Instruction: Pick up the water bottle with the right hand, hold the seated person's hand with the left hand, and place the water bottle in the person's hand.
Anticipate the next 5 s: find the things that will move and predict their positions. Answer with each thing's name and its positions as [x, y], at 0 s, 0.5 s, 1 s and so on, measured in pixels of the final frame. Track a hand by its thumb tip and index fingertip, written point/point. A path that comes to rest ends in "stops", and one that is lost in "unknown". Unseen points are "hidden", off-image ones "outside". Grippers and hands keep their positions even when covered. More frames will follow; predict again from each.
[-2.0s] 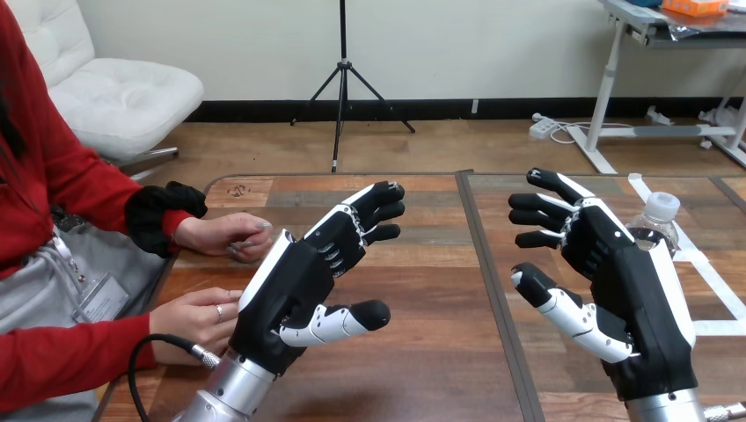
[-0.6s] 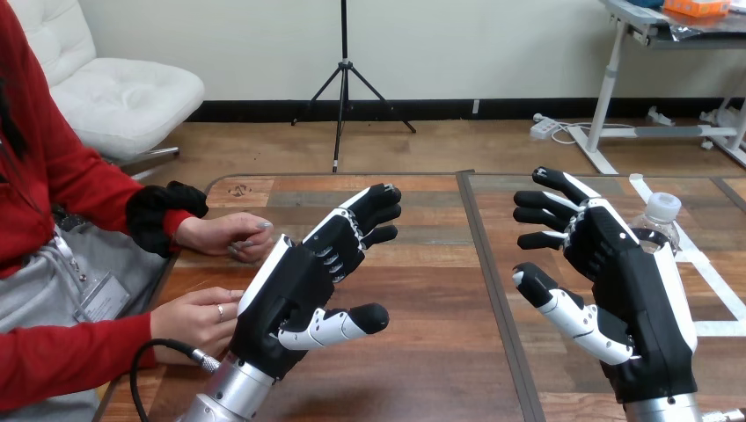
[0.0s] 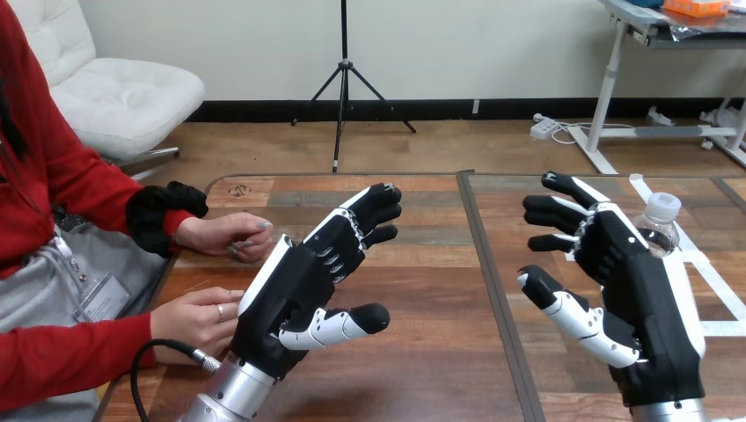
right robot hand: [522, 274]/[544, 178] [541, 263]/[582, 164] [586, 241]/[642, 135] [624, 251]/[696, 138] [663, 247]/[732, 153] [692, 250]/[744, 197] [693, 261]/[744, 229] [691, 269]/[744, 253] [672, 270]/[736, 249] [644, 269]/[708, 251] [632, 263]/[698, 251]
person's hand with ring (left in image): [247, 294]/[263, 305] [247, 294]/[263, 305] [247, 294]/[263, 305] [247, 294]/[263, 305] [246, 294]/[263, 305] [245, 294]/[263, 305] [245, 295]/[263, 305] [245, 295]/[263, 306] [250, 292]/[265, 302] [258, 272]/[271, 283] [255, 283]/[269, 294]
person's hand with scrunchie (right in image): [270, 225]/[270, 237] [270, 225]/[270, 237] [270, 225]/[270, 237] [269, 225]/[269, 237] [269, 226]/[269, 237] [269, 226]/[269, 237] [269, 226]/[269, 237] [270, 225]/[269, 236] [276, 217]/[273, 231] [283, 210]/[282, 222] [286, 212]/[284, 225]

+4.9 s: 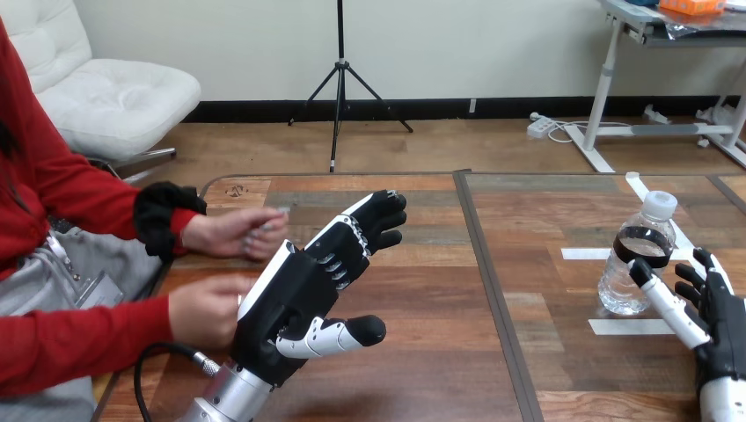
clear water bottle with white cap: [639, 256] [639, 256] [638, 256] [637, 256] [636, 255] [624, 258] [611, 260] [598, 262] stops
left robot hand: [382, 330]/[401, 196] [378, 331]/[397, 194] [373, 333]/[394, 192] [369, 334]/[390, 190] [365, 336]/[386, 189] [361, 336]/[382, 186] [357, 336]/[377, 183] [353, 336]/[373, 181] [351, 336]/[372, 178] stops
right robot hand: [633, 265]/[698, 252] [629, 255]/[696, 246] [625, 251]/[691, 243] [621, 248]/[687, 241] [617, 244]/[682, 238] [596, 243]/[653, 237] [576, 242]/[624, 237] [556, 241]/[594, 237] [553, 249]/[591, 239] [551, 257]/[587, 242] [550, 259]/[585, 242]
person's hand with scrunchie (right in image): [287, 211]/[284, 224] [283, 216]/[282, 228] [281, 219]/[278, 232] [279, 223]/[274, 235] stops

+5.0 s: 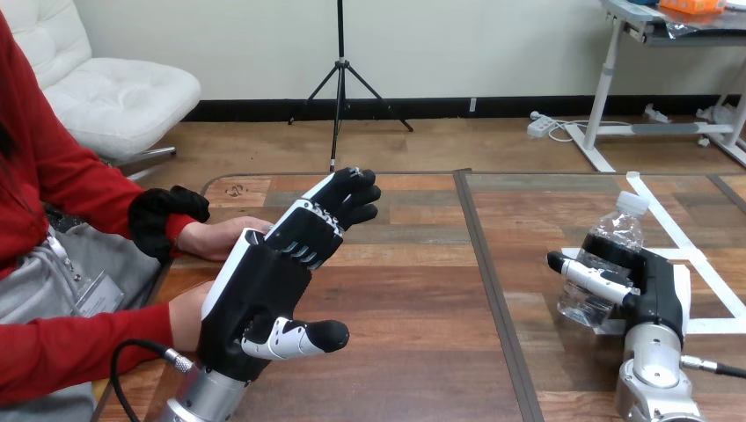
clear water bottle with white cap: [604, 261] [593, 258] [579, 241] [566, 230] [546, 223] [515, 222] [494, 226] [492, 226] [491, 224] [491, 220] [499, 210]
left robot hand: [345, 336]/[368, 175] [342, 333]/[364, 173] [345, 331]/[362, 171] [353, 327]/[359, 167] [362, 325]/[356, 162] [372, 324]/[355, 155] [368, 315]/[342, 155] [336, 308]/[310, 158] [307, 301]/[284, 158] [280, 293]/[262, 154] [251, 319]/[239, 191]
right robot hand: [550, 259]/[585, 242] [543, 248]/[576, 239] [528, 233]/[559, 222] [512, 230]/[543, 213] [490, 231]/[520, 208] [459, 238]/[487, 209] [439, 247]/[466, 213] [436, 249]/[463, 213] [434, 247]/[461, 210] [434, 244]/[459, 206] [440, 233]/[468, 196]
person's hand with ring (left in image): [247, 283]/[263, 296] [247, 283]/[263, 296] [247, 283]/[263, 296] [247, 283]/[263, 296] [249, 283]/[264, 296] [253, 283]/[265, 296] [259, 283]/[266, 296] [263, 282]/[266, 296] stops

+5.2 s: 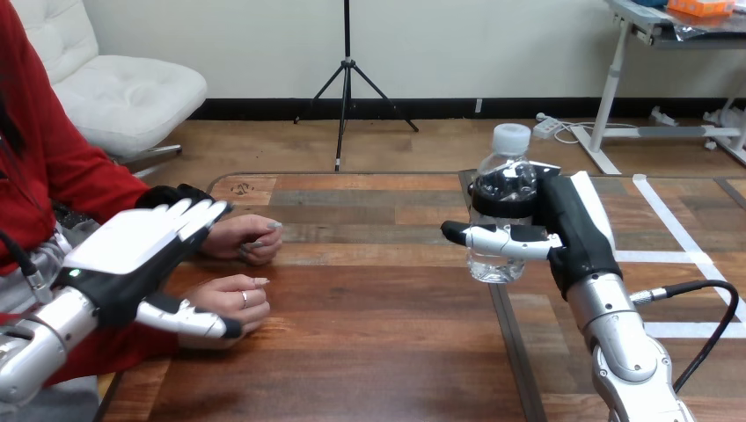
clear water bottle with white cap: [502, 205] [510, 198] [515, 191] [519, 187] [524, 186] [525, 186] [525, 183] [523, 185] [519, 187] [514, 186] [499, 186]
left robot hand: [240, 330]/[230, 206] [212, 352]/[204, 236] [197, 367]/[193, 253] [186, 370]/[190, 254] [173, 361]/[188, 244] [160, 353]/[189, 242] [153, 348]/[186, 245] [154, 343]/[179, 250] [158, 339]/[172, 253] [168, 334]/[177, 255] [185, 324]/[185, 252]
right robot hand: [443, 228]/[471, 191] [449, 221]/[477, 183] [453, 213]/[481, 177] [456, 210]/[484, 173] [460, 209]/[489, 171] [460, 208]/[489, 170] [460, 207]/[488, 168] [457, 209]/[485, 170] [454, 211]/[482, 171] [449, 211]/[476, 172] [437, 212]/[462, 173]
person's hand with ring (left in image): [268, 281]/[266, 296] [270, 282]/[268, 297] [276, 287]/[273, 300] [285, 294]/[279, 306] [290, 299]/[284, 309] [290, 296]/[284, 307] [288, 291]/[282, 301] [289, 286]/[283, 298] [289, 285]/[285, 297] stops

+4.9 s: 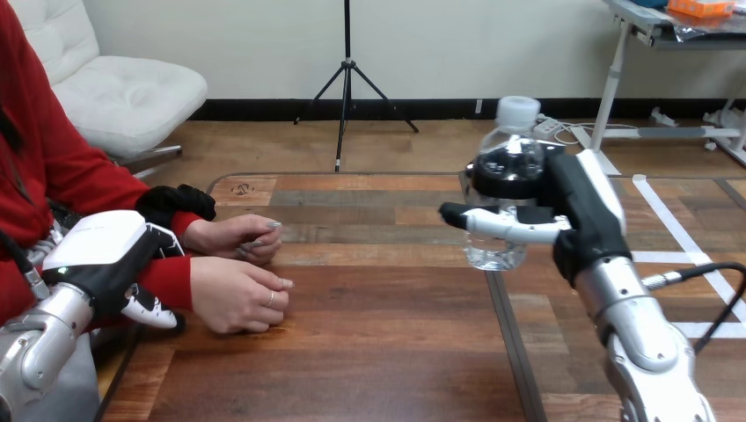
clear water bottle with white cap: [505, 185] [477, 189] [442, 196] [414, 209] [392, 222] [367, 245] [333, 274] [303, 299] [295, 314] [290, 329] [288, 335]
left robot hand: [183, 325]/[184, 253] [191, 317]/[190, 248] [206, 312]/[200, 245] [213, 302]/[203, 238] [220, 302]/[209, 238] [224, 311]/[210, 247] [225, 318]/[207, 254] [228, 319]/[208, 258] [235, 305]/[211, 255] [239, 287]/[218, 245] [238, 288]/[217, 246]
right robot hand: [442, 211]/[467, 173] [417, 216]/[442, 176] [386, 223]/[409, 184] [360, 237]/[381, 197] [340, 251]/[359, 212] [318, 274]/[335, 237] [288, 310]/[300, 269] [263, 348]/[266, 297] [257, 367]/[256, 316] [255, 384]/[251, 334] [254, 393]/[248, 340]
person's hand with ring (left in image): [293, 283]/[288, 296] [293, 274]/[291, 287] [286, 255]/[290, 267] [291, 242]/[294, 253] [296, 240]/[300, 251] [296, 251]/[300, 261] [294, 265]/[300, 275] [284, 269]/[294, 282] [279, 265]/[292, 277] [279, 251]/[293, 260] [285, 261]/[299, 268]

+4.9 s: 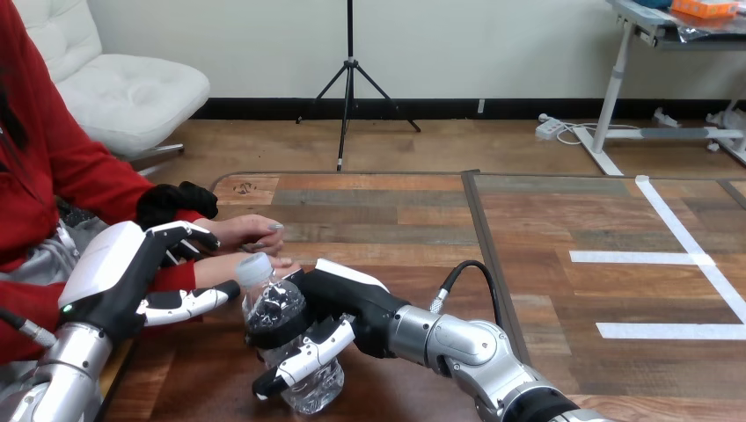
clear water bottle with white cap: [288, 335] [287, 339] [288, 325] [290, 311] [290, 291] [285, 250] [283, 217] [281, 187] [288, 196] [300, 199] [312, 206]
left robot hand: [239, 287]/[218, 245] [233, 293]/[214, 249] [236, 306]/[216, 261] [238, 318]/[217, 272] [240, 329]/[218, 282] [242, 330]/[220, 285] [246, 333]/[225, 286] [251, 337]/[231, 287] [248, 342]/[230, 290] [248, 350]/[231, 295] [248, 352]/[232, 296]
right robot hand: [254, 392]/[248, 339] [254, 396]/[247, 345] [255, 380]/[248, 328] [257, 364]/[250, 310] [255, 342]/[249, 289] [245, 300]/[243, 251] [240, 267]/[241, 220] [237, 237]/[241, 190] [247, 246]/[252, 200] [256, 247]/[265, 203] [268, 249]/[276, 207]
person's hand with ring (left in image): [284, 259]/[300, 266] [286, 270]/[297, 279] [279, 278]/[291, 286] [271, 285]/[286, 294] [266, 290]/[281, 300] [268, 291]/[283, 302] [279, 295]/[286, 294] [294, 300]/[290, 284] [298, 303]/[291, 289] [305, 309]/[298, 301] [301, 335]/[302, 345]

